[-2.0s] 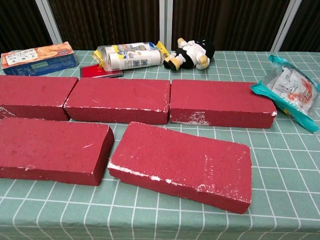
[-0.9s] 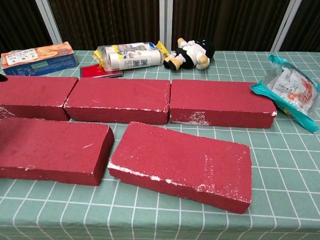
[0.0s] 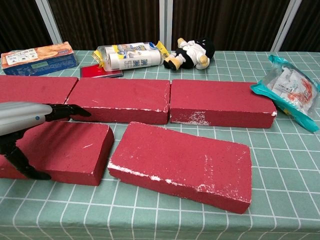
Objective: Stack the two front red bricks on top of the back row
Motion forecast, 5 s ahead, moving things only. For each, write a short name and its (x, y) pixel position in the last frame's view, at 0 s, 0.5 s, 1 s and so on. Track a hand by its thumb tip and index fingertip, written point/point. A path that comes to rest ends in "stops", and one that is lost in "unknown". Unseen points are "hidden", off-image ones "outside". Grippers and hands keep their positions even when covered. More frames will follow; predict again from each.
red brick: (42, 150) (42, 150) (42, 151) (43, 129) (46, 90) (60, 80) (70, 82) stops
left robot hand: (50, 178)/(91, 115) (50, 180)/(90, 121) (51, 180)/(90, 122) (54, 157)/(90, 102) (59, 115)/(90, 62) (77, 98)/(101, 54) (85, 99)/(109, 60) (86, 101)/(110, 62) (85, 101)/(110, 61) (82, 103)/(108, 64) (85, 101)/(109, 61)

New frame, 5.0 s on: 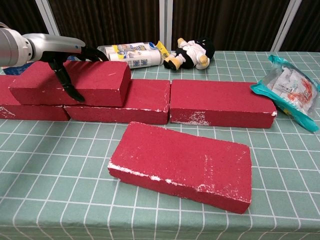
red brick with chipped white edge: (182, 166) (182, 166) (182, 166) (182, 166) (182, 166) (182, 166) (182, 166) (184, 164) (185, 162) stops
left robot hand: (85, 101)/(109, 61) (83, 102)/(107, 63) (84, 102)/(110, 61) (81, 98)/(109, 56) (9, 86)/(32, 24) outside outside outside outside outside outside
right robot hand: outside outside outside outside outside (319, 145)/(290, 72) (245, 183)/(218, 105) (226, 195)/(200, 118) (223, 195)/(196, 122) (208, 193)/(181, 124) (202, 189)/(179, 121)

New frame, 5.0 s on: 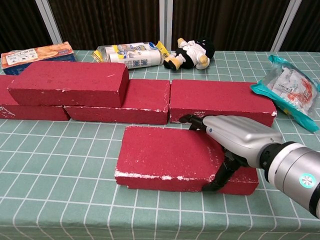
red brick with chipped white edge: (186, 160) (203, 112) (223, 62) (208, 68) (188, 80) (186, 82) (184, 82) (180, 83) (178, 84) (176, 86) (175, 86)
right robot hand: (202, 188)/(179, 121) (222, 143)/(198, 77) (238, 85)/(214, 31) (222, 86)/(199, 42) (203, 96)/(180, 57) (200, 98)/(179, 59) (198, 98)/(178, 59) (194, 99)/(175, 60) (191, 100)/(173, 61) (189, 102)/(171, 63) (188, 102)/(170, 63)

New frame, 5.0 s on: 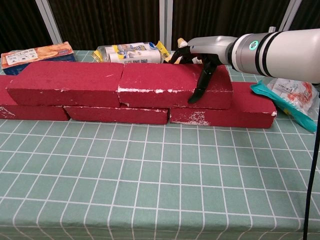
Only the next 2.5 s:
right robot hand: (188, 102)/(170, 63) (187, 101)/(170, 63) (186, 103)/(169, 64) (185, 102)/(168, 56) (195, 89)/(176, 39) (210, 73)/(190, 17)

